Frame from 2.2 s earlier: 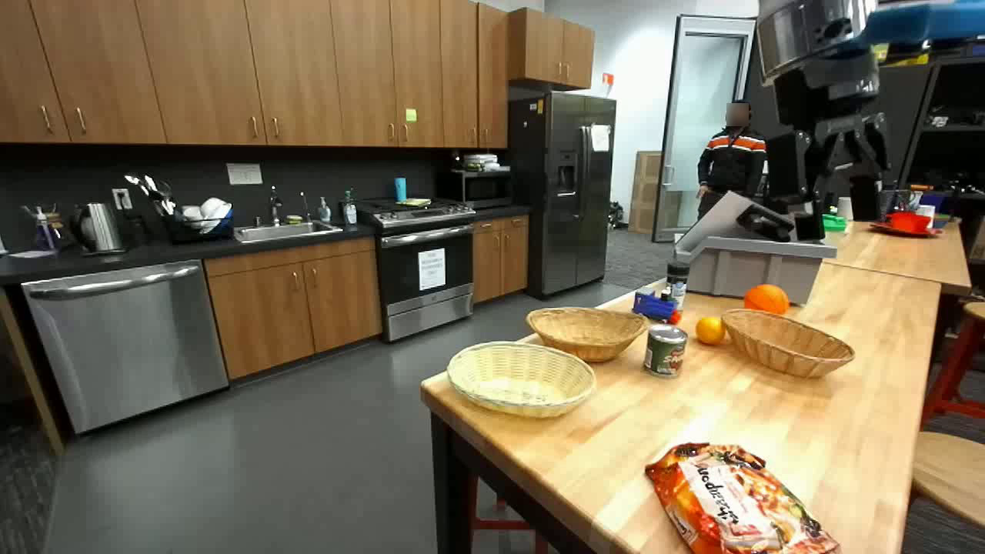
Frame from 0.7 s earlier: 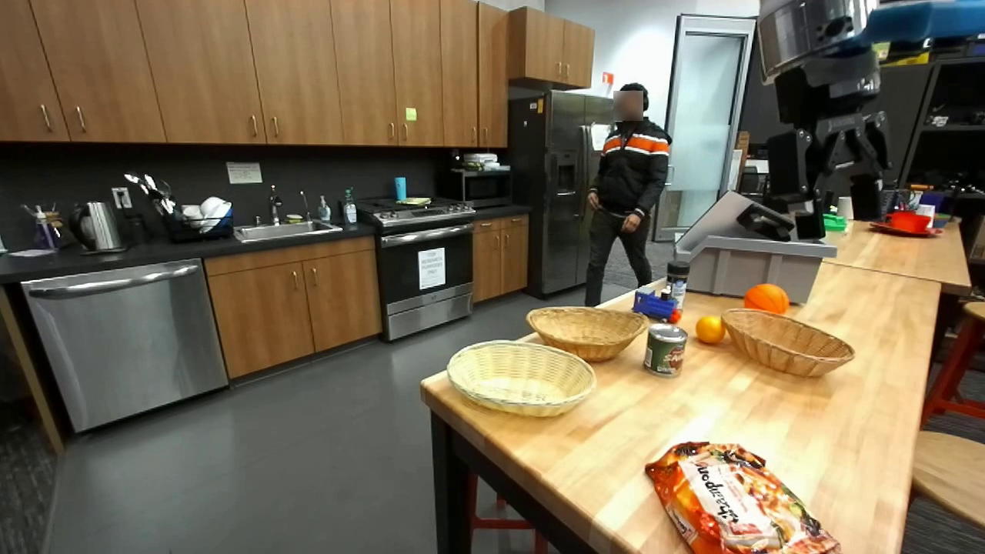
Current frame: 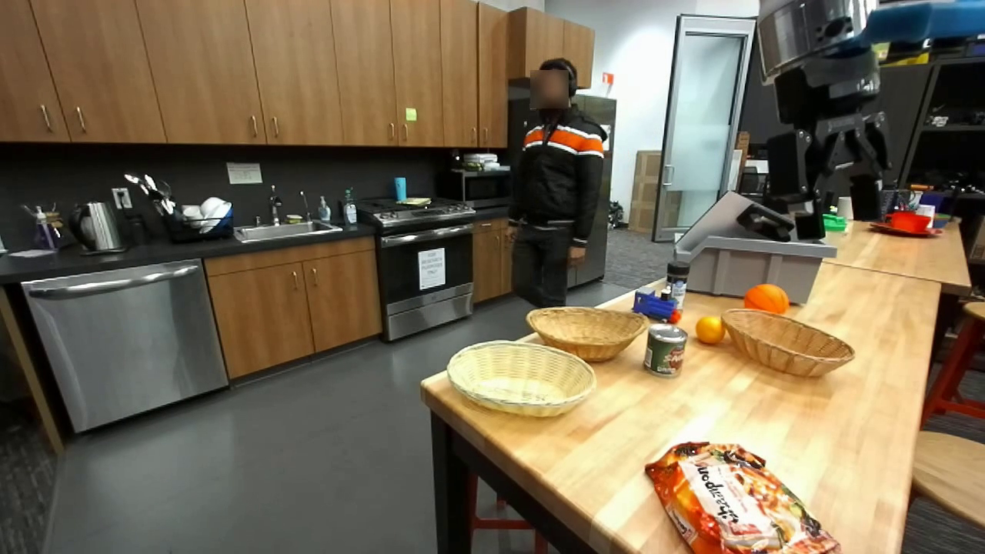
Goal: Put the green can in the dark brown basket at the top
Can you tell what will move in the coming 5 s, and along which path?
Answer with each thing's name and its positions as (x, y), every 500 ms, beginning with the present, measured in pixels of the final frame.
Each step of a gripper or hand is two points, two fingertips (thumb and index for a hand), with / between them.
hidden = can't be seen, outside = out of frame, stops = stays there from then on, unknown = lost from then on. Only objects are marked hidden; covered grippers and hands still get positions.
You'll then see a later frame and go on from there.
hand on the left: (511, 235)/(511, 242) (409, 255)/(409, 262) outside outside outside outside outside outside outside outside outside
hand on the right: (569, 259)/(571, 265) (496, 276)/(500, 284) (310, 328)/(314, 337) (73, 406)/(80, 419) outside outside outside outside outside outside outside
gripper: (864, 223)/(813, 241) (864, 223)/(813, 241) (864, 223)/(813, 241) (864, 223)/(813, 241) (864, 223)/(813, 241) (864, 223)/(813, 240) (793, 215)/(748, 235) (716, 213)/(675, 232) (680, 245)/(642, 264) (686, 267)/(649, 287) (690, 271)/(650, 292)

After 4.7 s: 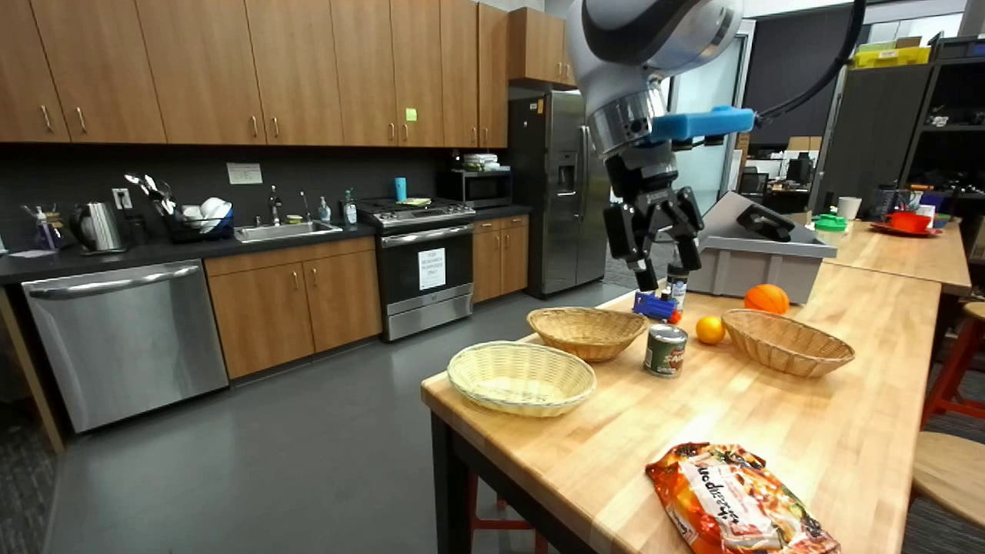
gripper: (692, 272)/(652, 291) (680, 264)/(639, 285) (650, 287)/(609, 310) (633, 339)/(593, 365) (619, 355)/(578, 382) (619, 387)/(576, 418) (619, 389)/(577, 420) (625, 335)/(581, 360) (659, 374)/(611, 404) (796, 461)/(755, 512) (917, 386)/(890, 425)

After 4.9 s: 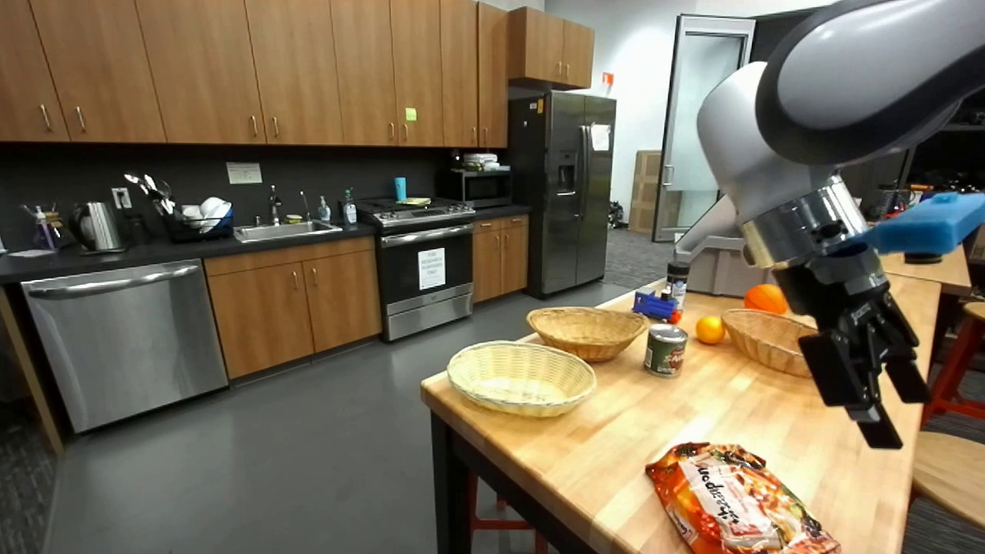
gripper: (916, 406)/(888, 449) (867, 306)/(844, 333) (766, 327)/(752, 357) (671, 288)/(646, 306) (658, 296)/(629, 308) (684, 311)/(654, 322) (692, 311)/(661, 322) (692, 311)/(661, 322) (692, 311)/(661, 322) (693, 324)/(662, 335) (704, 344)/(671, 354)

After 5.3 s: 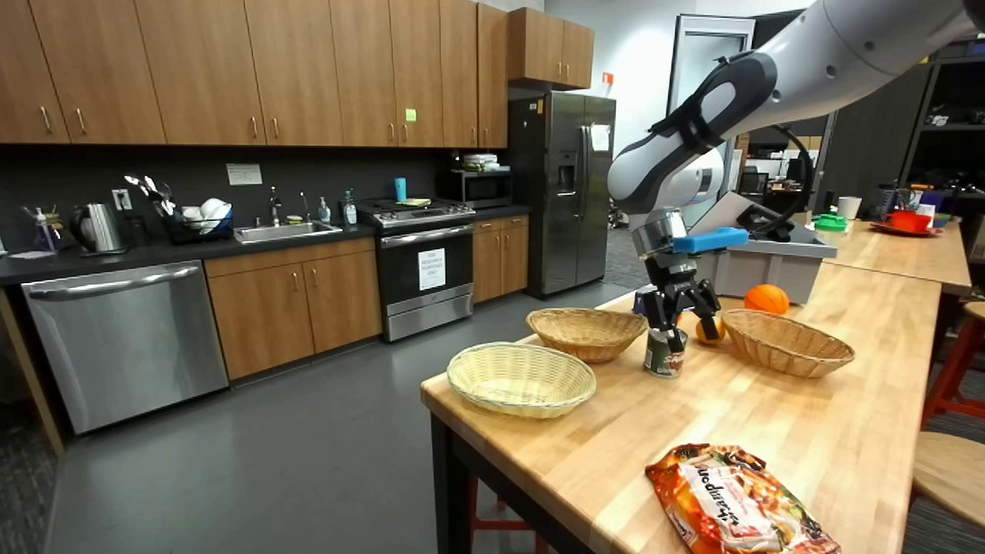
green can: (665, 351) (665, 351) (660, 354) (660, 354) (660, 354) (659, 355) (657, 355) (663, 349) (679, 326) (659, 306) (632, 285)
gripper: (713, 341)/(680, 353) (685, 334)/(653, 345) (668, 342)/(636, 354) (668, 343)/(636, 354) (668, 343)/(636, 354) (665, 349)/(641, 357) (665, 349)/(641, 357) (670, 342)/(646, 351) (685, 320)/(662, 329) (679, 296)/(658, 308) (640, 252)/(620, 263)

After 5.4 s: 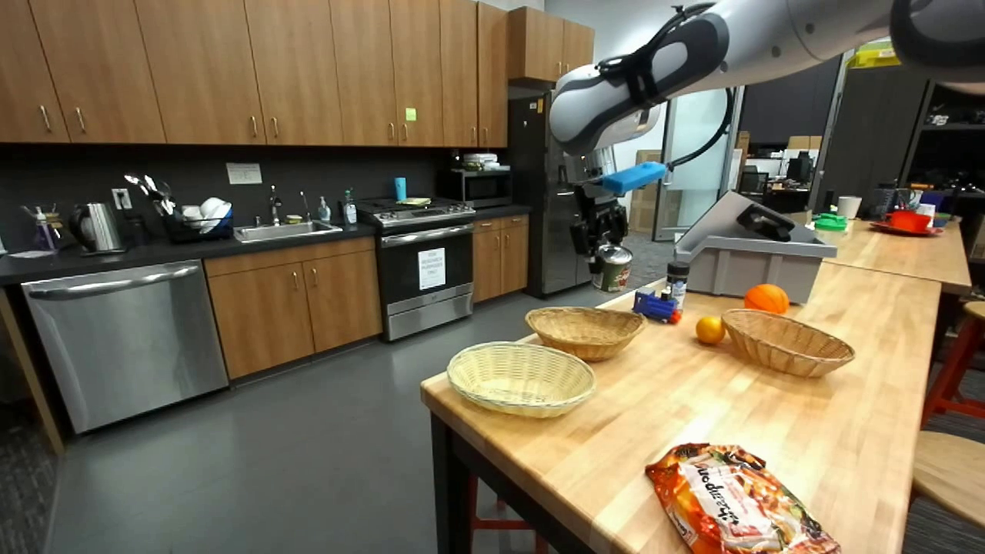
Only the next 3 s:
green can: (611, 269) (602, 290) (593, 310) (586, 327) stops
gripper: (617, 263)/(598, 274) (603, 286)/(584, 297) (596, 305)/(577, 315) (592, 321)/(574, 331) stops

